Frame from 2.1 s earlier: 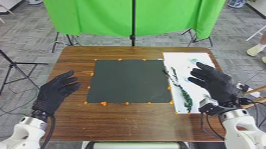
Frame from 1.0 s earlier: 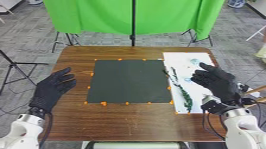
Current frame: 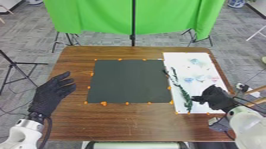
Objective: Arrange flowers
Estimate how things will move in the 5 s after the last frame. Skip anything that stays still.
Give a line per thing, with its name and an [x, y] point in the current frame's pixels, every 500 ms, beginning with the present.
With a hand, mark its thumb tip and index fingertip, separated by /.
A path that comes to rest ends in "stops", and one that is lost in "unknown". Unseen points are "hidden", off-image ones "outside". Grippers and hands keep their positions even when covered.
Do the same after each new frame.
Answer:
green fern sprig: [187, 99] [187, 99] [187, 99] [187, 99] [187, 99] [187, 99] [189, 98] [190, 99] [183, 102] [179, 100] [164, 86]
left hand: [73, 90]/[76, 85] [74, 89]/[76, 85] [74, 89]/[77, 84] [74, 89]/[77, 85] [74, 90]/[77, 85] [74, 90]/[77, 85] [75, 90]/[78, 86] [75, 92]/[79, 87] [75, 92]/[79, 87] [72, 91]/[76, 87] [59, 89]/[63, 84]
right hand: [199, 103]/[191, 98] [200, 108]/[190, 100] [197, 106]/[187, 99] [195, 107]/[184, 100] [192, 108]/[183, 102] [189, 109]/[183, 103] [190, 107]/[186, 102] [191, 107]/[188, 102] [184, 111]/[181, 106] [180, 107]/[177, 103] [165, 90]/[162, 85]

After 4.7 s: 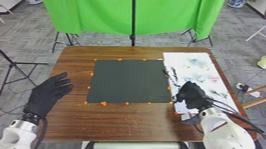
green fern sprig: [178, 96] [155, 79] [117, 84] [109, 90] [106, 92] stops
left hand: [69, 91]/[73, 86] [53, 89]/[56, 84] [56, 89]/[60, 84] [65, 91]/[68, 86] [69, 91]/[73, 87] [71, 91]/[75, 86] [71, 91]/[75, 86] [69, 92]/[72, 87] [66, 93]/[69, 88] [63, 94]/[67, 89] [63, 94]/[66, 89]
right hand: [179, 102]/[177, 97] [155, 82]/[153, 77] [118, 86]/[116, 82] [111, 96]/[108, 92] [107, 100]/[104, 96] [107, 100]/[102, 96] [109, 97]/[103, 93] [115, 88]/[107, 83] [152, 80]/[141, 72] [219, 86]/[204, 72] [240, 106]/[225, 92]

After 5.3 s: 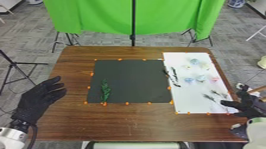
branched sprig with yellow-green buds: [217, 99] [217, 99] [217, 99] [212, 98] [187, 92] [161, 85] [144, 80] [135, 83] [127, 90] [124, 90] [122, 91]
left hand: [63, 94]/[66, 90] [64, 94]/[67, 90] [64, 95]/[67, 90] [65, 95]/[68, 90] [66, 95]/[69, 91] [67, 95]/[70, 91] [68, 96]/[71, 92] [70, 97]/[73, 93] [71, 98]/[75, 93] stops
right hand: [233, 114]/[221, 102] [228, 116]/[220, 106] [225, 113]/[220, 105] [218, 110]/[215, 102] [194, 101]/[191, 96] [169, 92]/[167, 89] [152, 86]/[149, 83] [143, 90]/[140, 87] [134, 99]/[131, 96] [130, 100]/[127, 97] [133, 98]/[128, 93]

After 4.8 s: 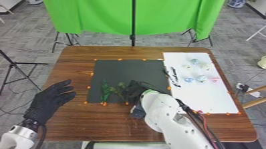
right hand: [130, 101]/[126, 97] [138, 93]/[130, 86] [149, 85]/[139, 77] [177, 82]/[170, 74] [174, 88]/[169, 80] [175, 86]/[170, 79] [175, 87]/[170, 80] [175, 88]/[170, 81] [176, 89]/[170, 81] [176, 85]/[172, 76] [173, 90]/[166, 85]

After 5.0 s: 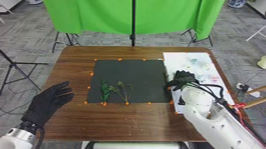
dark forked leafy sprig: [170, 80] [169, 80] [170, 79] [170, 79] [163, 77] [154, 77] [148, 84] [146, 88] [145, 89] [143, 90] [142, 91]
right hand: [173, 90]/[166, 85] [171, 88]/[164, 84] [171, 88]/[166, 84] [173, 88]/[170, 83] [166, 86]/[163, 81] [157, 86]/[154, 81] [151, 92]/[148, 88] [148, 96]/[145, 92] [148, 97]/[143, 92] [149, 96]/[143, 89] [149, 93]/[143, 86]

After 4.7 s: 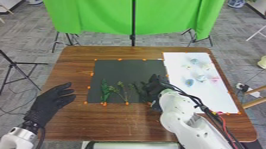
blue flower head: [190, 82] [190, 82] [190, 82] [190, 82] [190, 82] [190, 82] [190, 83] [190, 84] [183, 81] [144, 72] [106, 80]
left hand: [73, 100]/[76, 96] [73, 100]/[76, 96] [73, 100]/[76, 96] [72, 101]/[76, 96] [72, 101]/[75, 96] [71, 101]/[75, 96] [71, 100]/[74, 96] [70, 100]/[73, 95] [65, 95]/[68, 91] [64, 93]/[67, 89] [66, 95]/[69, 90]
right hand: [150, 95]/[143, 88] [149, 92]/[142, 85] [148, 88]/[142, 81] [153, 85]/[148, 78] [167, 84]/[165, 76] [181, 83]/[182, 74] [188, 85]/[189, 77] [190, 88]/[190, 82] [184, 84]/[182, 79] [147, 75]/[145, 70] [109, 82]/[106, 78]

